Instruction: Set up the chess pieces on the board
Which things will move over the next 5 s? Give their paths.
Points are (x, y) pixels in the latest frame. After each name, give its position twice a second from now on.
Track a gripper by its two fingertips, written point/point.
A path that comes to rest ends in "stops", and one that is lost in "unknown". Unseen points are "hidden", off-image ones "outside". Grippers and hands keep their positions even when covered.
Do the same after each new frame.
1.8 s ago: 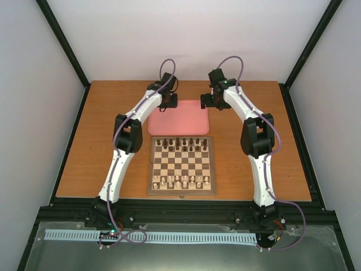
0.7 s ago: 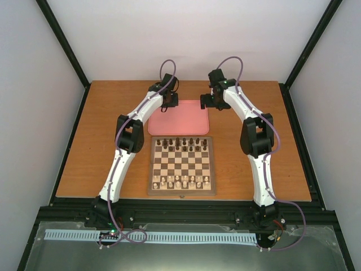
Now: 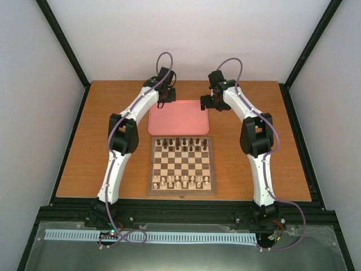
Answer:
robot's left gripper: (167, 98)/(168, 98) (148, 109)/(150, 109) (152, 146)/(154, 146) (156, 146)/(158, 146) (156, 149)/(157, 148) (157, 147)/(158, 147) (157, 147)/(159, 146) (155, 148)/(159, 147) (153, 147)/(159, 146) (156, 141)/(163, 141) (160, 142)/(167, 141)
robot's right gripper: (203, 108)/(221, 108) (204, 117)/(221, 117) (204, 115)/(222, 115) stops

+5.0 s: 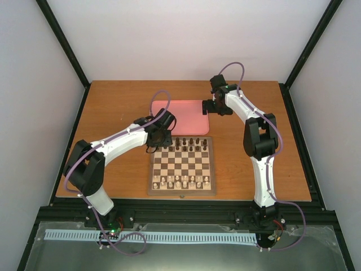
robot's left gripper: (160, 142)/(167, 142) (162, 145)/(167, 145) (163, 145)/(169, 145) (164, 145)/(169, 145) (164, 145)/(168, 145) (163, 146)/(168, 146) (164, 146)/(166, 146) stops

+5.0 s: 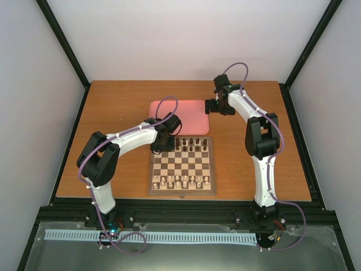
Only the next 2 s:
robot's left gripper: (163, 149)/(167, 149) (163, 146)/(168, 146) (161, 143)/(166, 143) (151, 121)/(173, 121) (138, 114)/(161, 112)

